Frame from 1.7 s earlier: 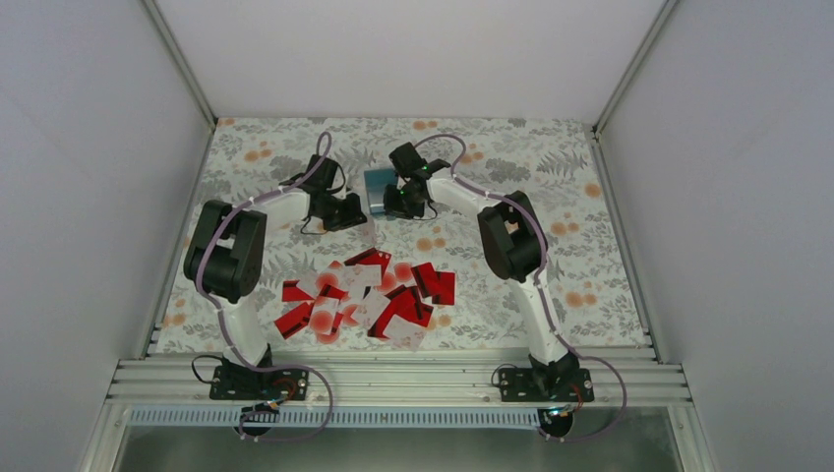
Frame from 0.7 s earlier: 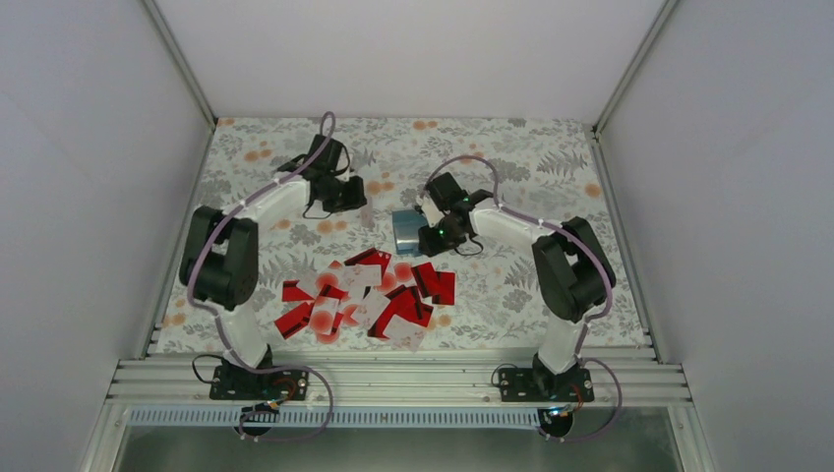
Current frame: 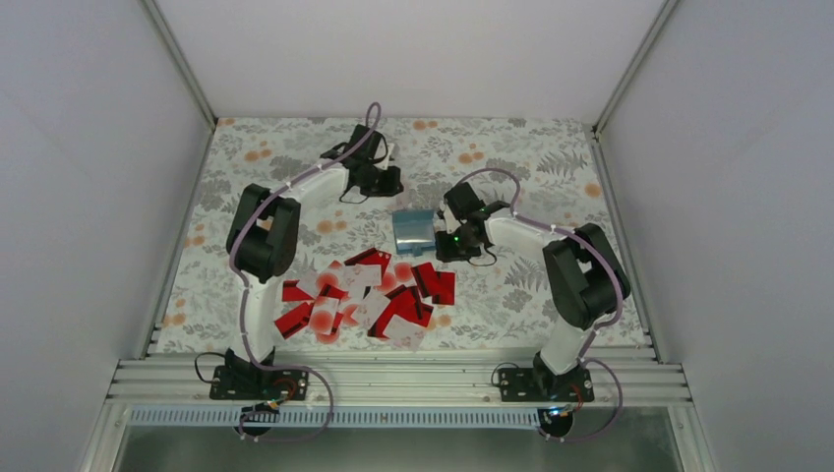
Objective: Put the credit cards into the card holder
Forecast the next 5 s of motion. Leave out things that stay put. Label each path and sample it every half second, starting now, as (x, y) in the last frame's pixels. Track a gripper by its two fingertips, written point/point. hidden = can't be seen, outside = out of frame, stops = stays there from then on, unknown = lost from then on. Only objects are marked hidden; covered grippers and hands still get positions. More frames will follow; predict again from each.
white patterned card: (403, 200) (392, 229) (383, 253) (380, 245) (382, 243) (382, 244) (385, 248) (386, 249) (387, 250) (378, 246) (369, 241)
robot's left gripper: (400, 189)/(401, 189) (388, 220)/(388, 220) (383, 239)/(383, 239) (379, 231)/(380, 231) (381, 229)/(382, 229) (381, 231)/(382, 231) (384, 235)/(384, 235) (387, 237)/(387, 237) (387, 238)/(388, 238) (380, 235)/(380, 234) (366, 229)/(367, 229)
robot's right gripper: (438, 256)/(445, 255) (433, 243)/(439, 243) (426, 221)/(433, 221) (418, 225)/(430, 225) (412, 247)/(421, 249) (411, 246)/(421, 248) (409, 247)/(419, 250) (406, 246)/(416, 248) (404, 240)/(414, 243) (399, 239)/(407, 241) (389, 229)/(397, 231)

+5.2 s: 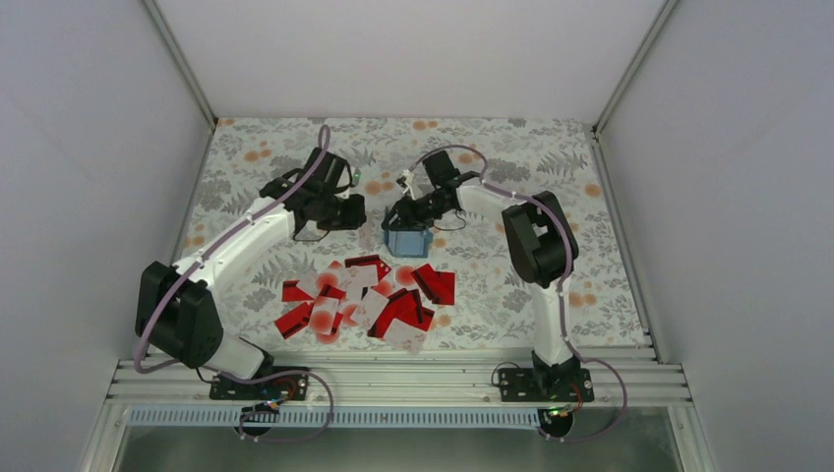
white patterned card: (366, 235) (369, 232) (378, 231) (380, 236) (384, 239) (390, 233) (393, 229) (395, 226) (397, 227) stops
robot's left gripper: (364, 219)/(364, 219) (369, 215)/(369, 215) (378, 214)/(379, 214) (377, 225)/(377, 225) (378, 230)/(378, 230) (385, 222)/(385, 222) (389, 216)/(389, 216) (391, 213)/(391, 213) (393, 216)/(393, 216) stops
robot's right gripper: (383, 227)/(390, 229) (375, 229)/(384, 231) (375, 229)/(383, 232) (382, 226)/(390, 229) (389, 221)/(397, 224) (396, 210)/(405, 212) (420, 223)/(430, 224) stops

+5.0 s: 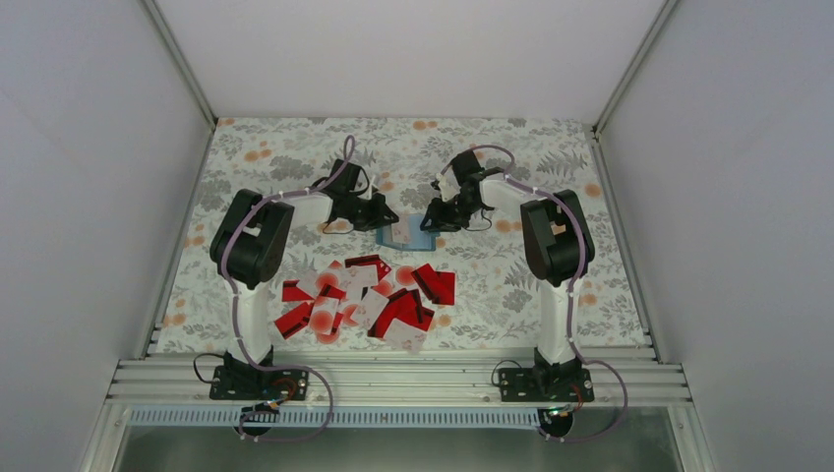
robot's left gripper: (397, 220)/(398, 220) (399, 221)/(399, 221) (404, 220)/(404, 220) (405, 221)/(405, 221) (409, 222)/(409, 221) (406, 226)/(415, 223) (398, 231)/(414, 228) stops

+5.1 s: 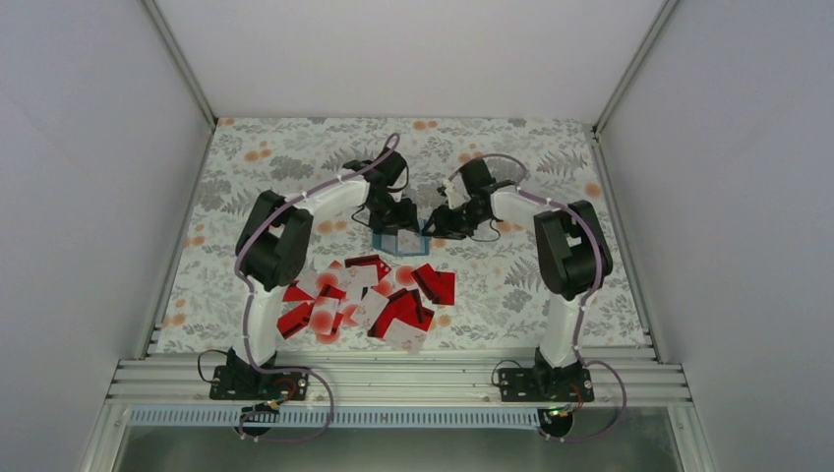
white patterned card: (408, 240) (408, 238) (408, 236) (408, 234) (408, 234) (408, 234) (404, 234) (398, 236) (390, 237) stops
robot's left gripper: (397, 233)/(418, 231) (394, 231)/(407, 230) (388, 247)/(392, 247) (391, 243)/(394, 243) (393, 247)/(395, 247) (394, 247)/(396, 247) (394, 247)/(396, 247) (393, 236)/(396, 236) (370, 223)/(373, 223) (308, 178)/(336, 176) (306, 186)/(346, 185)
robot's right gripper: (423, 233)/(434, 235) (418, 237)/(429, 241) (411, 243)/(421, 248) (412, 245)/(422, 249) (411, 241)/(420, 246) (410, 241)/(419, 245) (401, 238)/(410, 242) (397, 235)/(405, 238) (388, 230)/(397, 233) (348, 191)/(356, 190) (402, 183)/(417, 176)

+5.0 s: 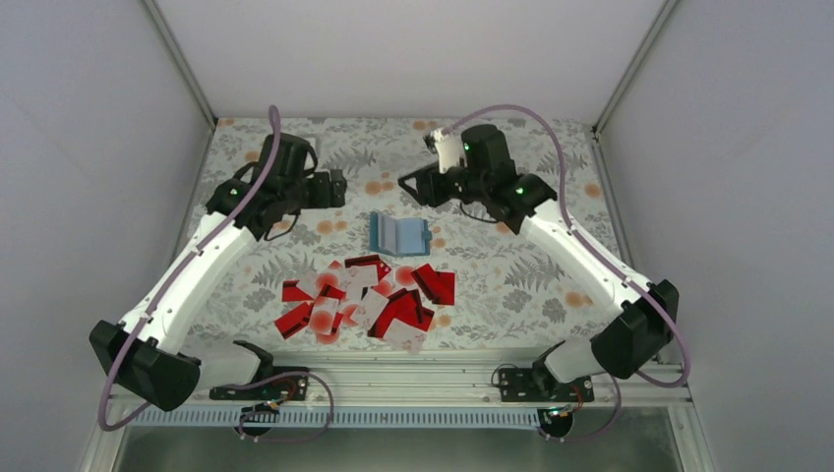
robot's left gripper: (305, 185)/(345, 184) (349, 248)/(379, 254) (359, 301)/(393, 322) (377, 312)/(394, 322) (387, 301)/(399, 307) (391, 311)/(401, 316) (392, 316)/(401, 320) (389, 321)/(397, 325) (389, 327)/(396, 330) stops
robot's right gripper: (401, 181)/(416, 174) (424, 247)/(443, 240) (430, 270)/(451, 264) (426, 298)/(445, 298) (426, 325)/(445, 338) (418, 339)/(435, 355) (416, 342)/(430, 357) (412, 343)/(425, 355) (408, 343)/(419, 355) (407, 344)/(416, 353) (407, 339)/(411, 343)

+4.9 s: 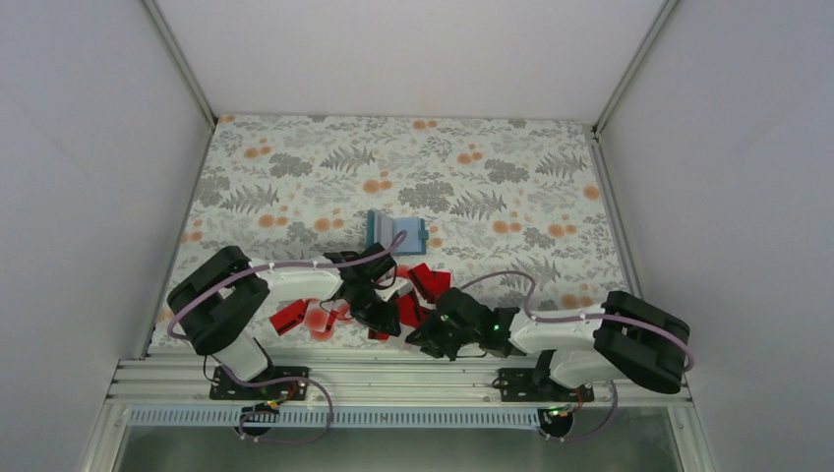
white patterned card: (408, 338) (408, 324) (409, 280) (410, 237) (410, 215) (410, 220) (412, 220) (411, 213) (408, 184) (406, 148) (404, 129)
robot's left gripper: (393, 331)/(398, 334) (389, 320)/(398, 324) (387, 258)/(403, 263) (379, 184)/(404, 187) (396, 164)/(417, 176) (398, 199)/(407, 205) (408, 209)/(409, 211) (408, 209)/(408, 209) (400, 173)/(401, 174) (396, 139)/(396, 139) (396, 127)/(396, 127)
robot's right gripper: (407, 339)/(411, 344) (409, 334)/(410, 335) (418, 297)/(419, 298) (410, 219)/(411, 219) (416, 219)/(416, 219) (420, 226)/(420, 226) (421, 220)/(421, 221) (419, 215)/(419, 216) (421, 191)/(426, 196) (415, 153)/(415, 157) (405, 121)/(404, 122)

